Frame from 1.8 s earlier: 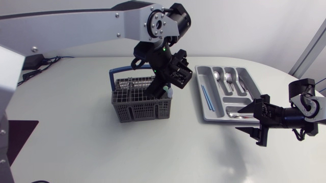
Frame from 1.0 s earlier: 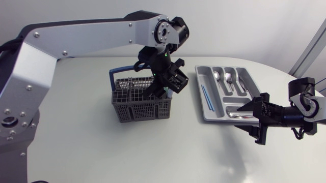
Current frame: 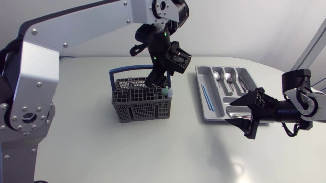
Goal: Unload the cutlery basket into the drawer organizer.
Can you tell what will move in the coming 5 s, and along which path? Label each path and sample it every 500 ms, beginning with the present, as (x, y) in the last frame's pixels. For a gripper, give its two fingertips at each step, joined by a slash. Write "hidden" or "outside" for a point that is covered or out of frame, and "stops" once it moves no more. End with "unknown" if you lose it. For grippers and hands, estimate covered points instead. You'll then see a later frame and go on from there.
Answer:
pale blue plastic spoon: (168, 100) (168, 100) (168, 100) (168, 100) (167, 99) (170, 91) (183, 73) (218, 81) (252, 100) (247, 112) (250, 116)
robot's left gripper: (171, 78)/(162, 92) (165, 78)/(164, 99) (151, 74)/(155, 96) (145, 75)/(149, 98) (143, 79)/(147, 102) (141, 79)/(145, 103) (140, 79)/(144, 103) (141, 78)/(146, 102) stops
robot's right gripper: (224, 122)/(229, 105) (185, 100)/(195, 89) (171, 91)/(180, 88) (166, 94)/(170, 92) (168, 94)/(168, 94) (168, 85)/(168, 85) (182, 64)/(182, 64) (226, 80)/(226, 80) (249, 95)/(249, 95) (247, 107)/(248, 107) (237, 110)/(251, 105)

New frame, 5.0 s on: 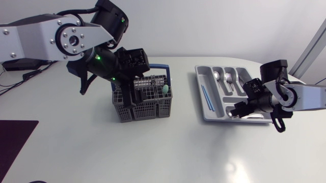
mint green plastic spoon: (164, 98) (164, 98) (164, 98) (164, 98) (164, 98) (165, 95) (173, 82) (195, 78) (243, 94) (251, 108) (249, 115)
robot's left gripper: (142, 80)/(146, 104) (139, 83)/(142, 108) (132, 84)/(138, 108) (121, 75)/(133, 96) (118, 77)/(130, 98) (117, 78)/(130, 100) (117, 77)/(130, 99) (115, 74)/(128, 97) (114, 80)/(127, 102) (113, 82)/(126, 104) (112, 84)/(125, 106)
robot's right gripper: (237, 110)/(251, 105) (201, 91)/(214, 85) (171, 91)/(181, 87) (163, 89)/(171, 86) (162, 91)/(164, 90) (164, 89)/(164, 89) (172, 69)/(172, 69) (198, 65)/(198, 65) (245, 92)/(245, 92) (251, 105)/(251, 105) (240, 114)/(246, 109)

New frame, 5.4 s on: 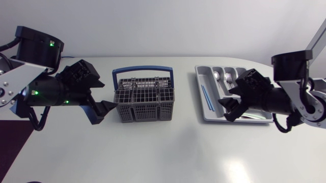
robot's left gripper: (104, 89)/(117, 110) (98, 94)/(111, 114) (95, 95)/(108, 114) (95, 96)/(109, 112) (101, 93)/(114, 107) (104, 91)/(116, 105) (106, 90)/(119, 104) (96, 90)/(110, 103) (82, 84)/(100, 96) (63, 76)/(86, 85) (54, 81)/(79, 92)
robot's right gripper: (217, 103)/(228, 93) (178, 91)/(179, 90) (167, 95)/(167, 95) (174, 80)/(174, 80) (182, 96)/(182, 96) (175, 101)/(175, 101) (177, 100)/(177, 100) (196, 95)/(196, 95) (220, 89)/(237, 81) (250, 79)/(281, 69) (265, 84)/(299, 78)

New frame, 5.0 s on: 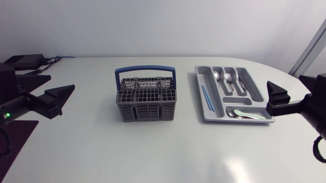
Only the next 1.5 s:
robot's left gripper: (54, 81)/(79, 92) (44, 94)/(71, 102) (42, 109)/(71, 112) unknown
robot's right gripper: (265, 84)/(299, 78) (267, 95)/(302, 91) (260, 107)/(292, 106) unknown

